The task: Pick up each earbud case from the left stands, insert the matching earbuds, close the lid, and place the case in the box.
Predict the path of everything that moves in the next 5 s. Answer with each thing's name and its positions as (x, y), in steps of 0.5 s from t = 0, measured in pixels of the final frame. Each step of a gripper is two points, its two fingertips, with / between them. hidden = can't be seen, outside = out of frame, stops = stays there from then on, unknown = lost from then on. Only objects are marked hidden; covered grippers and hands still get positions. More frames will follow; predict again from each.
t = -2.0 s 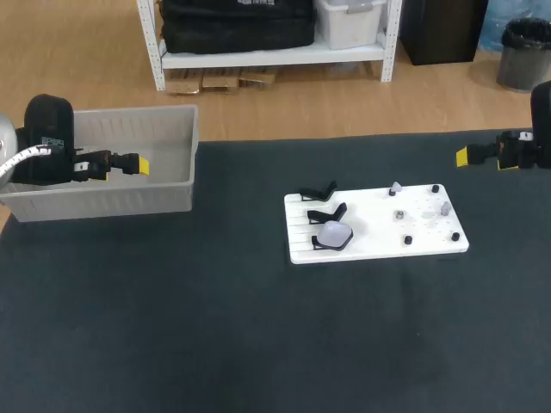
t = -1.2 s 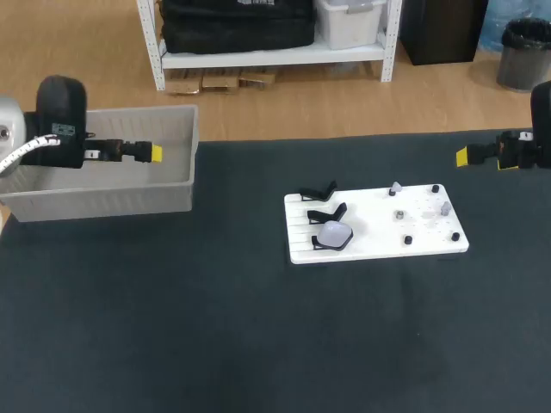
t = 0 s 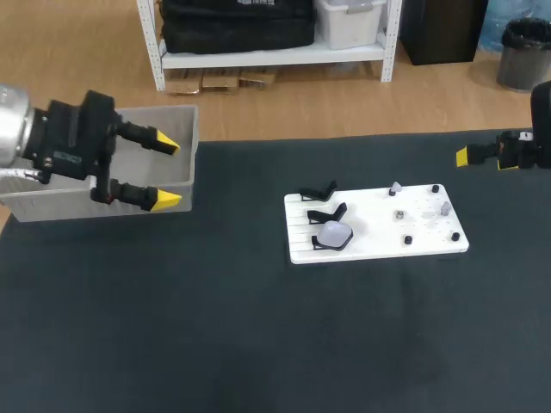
robot's left gripper: (176, 149)/(177, 196) (230, 170)/(237, 216) (267, 189)/(278, 233) (268, 189)/(280, 233) (273, 193)/(284, 237) (295, 201)/(308, 244) (316, 210)/(329, 249) (324, 220)/(334, 251) (330, 227)/(337, 250) (330, 230)/(336, 248) (332, 234)/(335, 244)

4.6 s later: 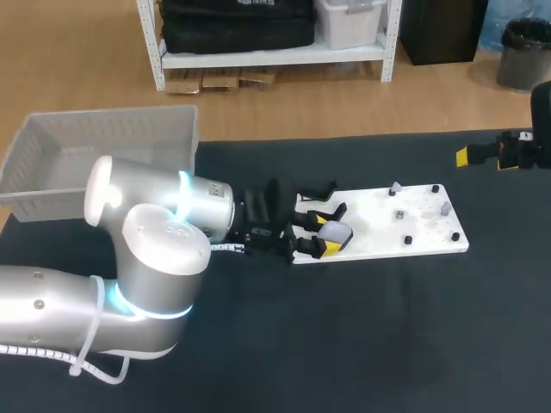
lavender earbud case: (334, 233) (334, 229) (332, 221) (332, 198) (342, 190) (353, 182) (348, 179) (344, 176) (340, 171) (337, 166) (336, 163)
robot's left gripper: (331, 230)/(336, 247) (333, 234)/(336, 244) (331, 223)/(334, 233) (329, 196)/(332, 206) (338, 182)/(340, 193) (354, 183)/(356, 194) (355, 188)/(357, 199) (351, 189)/(353, 200) (341, 175)/(343, 185) (340, 168)/(342, 178) (340, 166)/(342, 176)
robot's right gripper: (460, 163)/(498, 166) (460, 163)/(498, 166) (460, 163)/(498, 166) (409, 182)/(449, 179) (373, 201)/(414, 193) (363, 202)/(402, 194) (366, 194)/(406, 188) (389, 192)/(430, 183) (429, 195)/(476, 179) (434, 205)/(483, 187) (440, 218)/(485, 198)

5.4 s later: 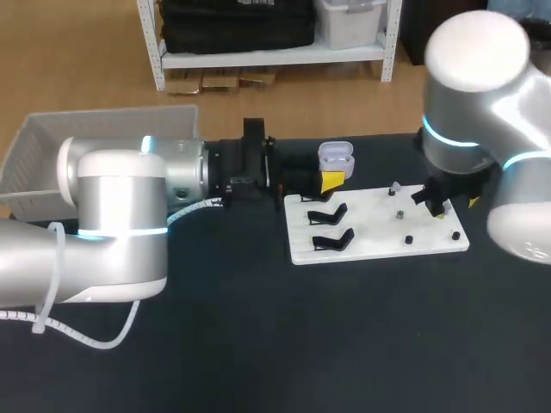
lavender earbud: (446, 207) (446, 207) (446, 207) (446, 207) (446, 207) (445, 206) (439, 198) (433, 191) (419, 188) (403, 185) (374, 157)
robot's right gripper: (442, 216)/(466, 205) (438, 217)/(460, 208) (442, 216)/(458, 209) (443, 217)/(458, 210) (442, 214)/(456, 208) (446, 212)/(454, 208) (449, 194)/(459, 191) (440, 187)/(451, 184) (414, 196)/(425, 196) (401, 191)/(411, 195) (374, 161)/(383, 167)

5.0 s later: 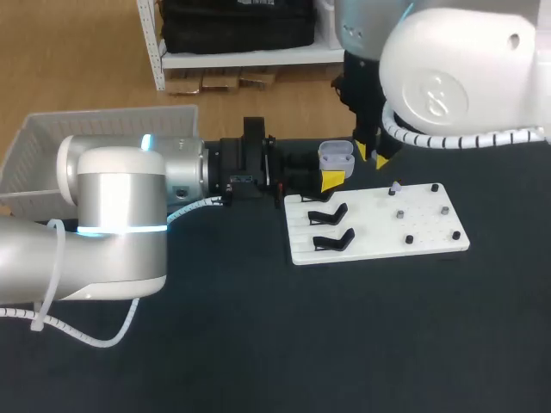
lavender earbud: (374, 157) (347, 148) (337, 151) (341, 150) (341, 152) (341, 155) stops
robot's right gripper: (374, 161)/(383, 167) (348, 151)/(358, 156) (338, 154)/(347, 159) (342, 152)/(351, 156) (342, 154)/(351, 157) (342, 158)/(352, 161) (338, 159)/(352, 164) (339, 137)/(373, 149) (373, 152)/(436, 169) (389, 150)/(450, 172) (398, 173)/(450, 184)

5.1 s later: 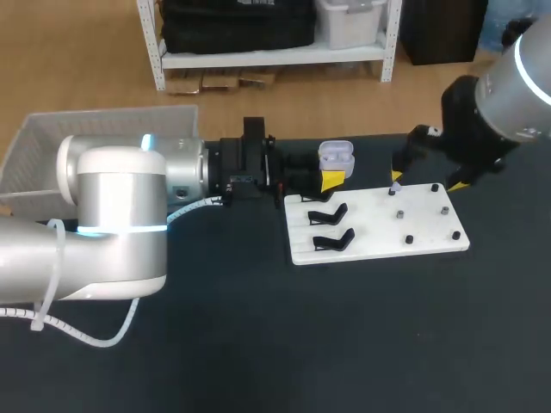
lavender earbud: (396, 187) (396, 187) (396, 187) (396, 187) (396, 187) (396, 187) (396, 187) (397, 188) (402, 175) (407, 163) (408, 148)
robot's right gripper: (397, 178)/(447, 187) (384, 181)/(432, 190) (384, 183)/(431, 191) (378, 192)/(422, 202) (387, 192)/(409, 198) (388, 193)/(408, 200) (387, 192)/(404, 198) (390, 194)/(401, 197) (391, 191)/(398, 193) (400, 170)/(408, 172) (396, 150)/(406, 152)

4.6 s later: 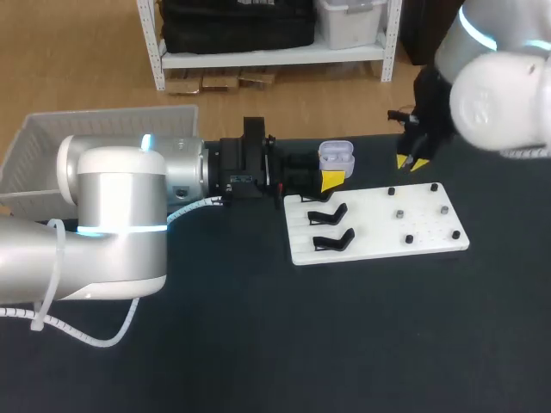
lavender earbud: (408, 161) (407, 145) (391, 144) (364, 152) (348, 154) (339, 153) (333, 153) (332, 155) stops
robot's right gripper: (402, 166)/(411, 168) (394, 144)/(404, 146) (404, 148)/(415, 150) (354, 158)/(364, 157) (337, 160)/(346, 158) (331, 156)/(340, 154) (329, 158)/(338, 156) (327, 160)/(336, 158) (327, 163)/(336, 161) (324, 163)/(337, 158) (323, 162)/(338, 156)

